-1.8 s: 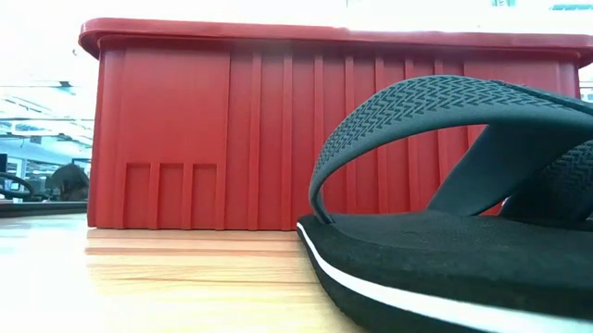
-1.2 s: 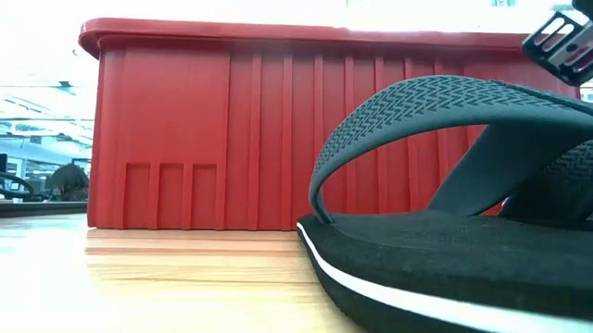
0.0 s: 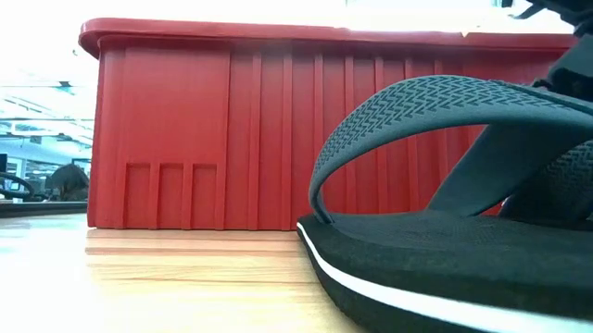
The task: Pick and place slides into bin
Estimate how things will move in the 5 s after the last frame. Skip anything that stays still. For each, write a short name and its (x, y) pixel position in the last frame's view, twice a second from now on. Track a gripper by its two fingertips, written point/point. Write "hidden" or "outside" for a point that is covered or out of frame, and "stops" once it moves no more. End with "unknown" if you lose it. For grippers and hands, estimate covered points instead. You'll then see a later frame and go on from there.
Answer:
black flip-flop: (567, 202) (567, 202) (567, 202) (568, 202) (571, 203) (574, 203) (542, 113) (479, 37) (415, 14) (370, 7) (394, 15)
right gripper: (526, 157)/(563, 168) (536, 161)/(571, 170) (545, 164)/(578, 172) (554, 165)/(584, 172) (560, 156)/(587, 164) (567, 148)/(589, 155) outside outside outside outside outside

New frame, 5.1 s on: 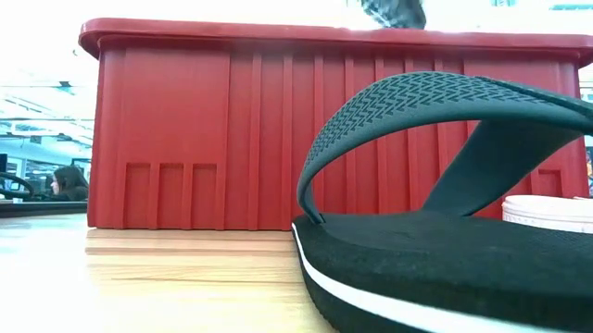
black flip-flop: (394, 15) (387, 26) hidden hidden hidden hidden hidden hidden hidden hidden hidden
right gripper: outside (380, 22)/(391, 26) (397, 46)/(410, 50) (400, 67)/(413, 71) (398, 95)/(413, 99) (395, 108)/(410, 112) (393, 116)/(408, 119) (393, 116)/(408, 119) (391, 115)/(410, 120) (393, 103)/(417, 107) (410, 57)/(430, 54)

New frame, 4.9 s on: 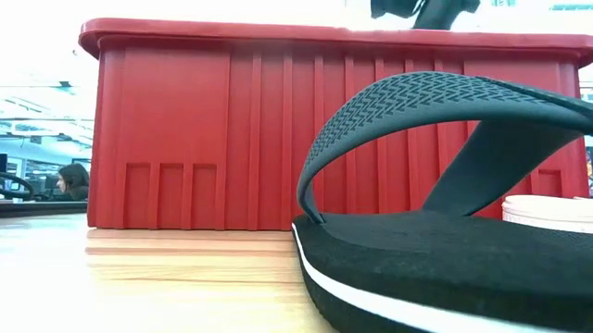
black flip-flop: (461, 228) (461, 228) (461, 228) (461, 228) (461, 228) (461, 228) (428, 228) (364, 153) (299, 78) hidden hidden
left gripper: outside outside outside outside (343, 35)/(313, 67) (382, 87)/(366, 142) (358, 128)/(350, 191) outside outside outside outside

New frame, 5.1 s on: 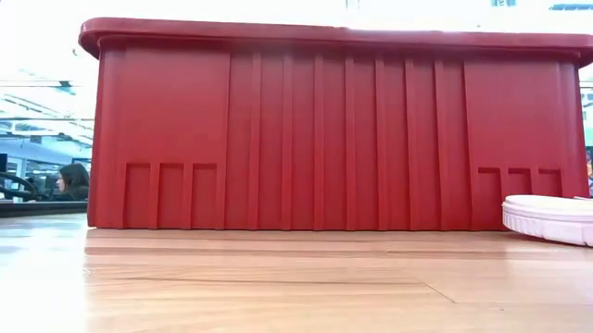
left gripper: outside outside outside (282, 65)/(272, 70) (303, 97)/(294, 101) (317, 115)/(306, 118) (319, 128)/(306, 132) (315, 140)/(301, 144) (313, 148)/(298, 152) (310, 148)/(295, 152) (303, 152)/(288, 156)

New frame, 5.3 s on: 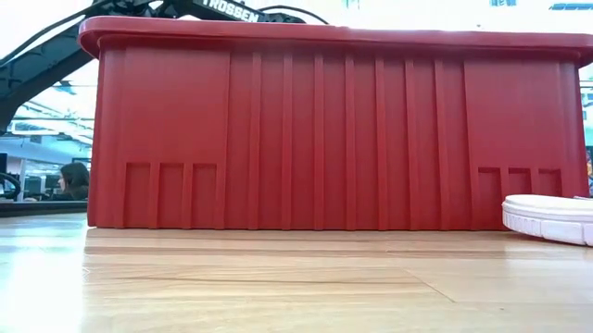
left gripper: (296, 159)/(282, 162) (293, 163)/(278, 166) (296, 163)/(281, 166) (298, 164)/(284, 167) (298, 165)/(284, 167) (302, 159)/(287, 162) (312, 104)/(297, 108) (322, 48)/(307, 55) outside outside outside

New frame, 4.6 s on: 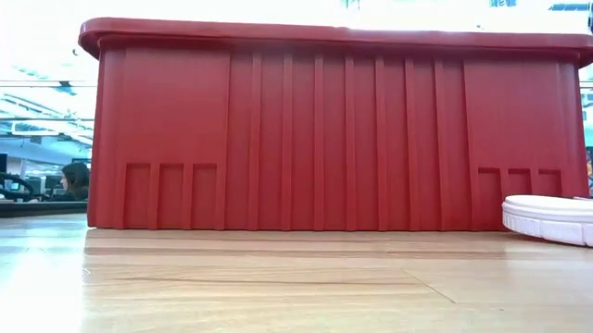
pale pink slide: (554, 218) (554, 218) (554, 218) (554, 218) (557, 219) (563, 217) (565, 217) (569, 217) (574, 217) stops

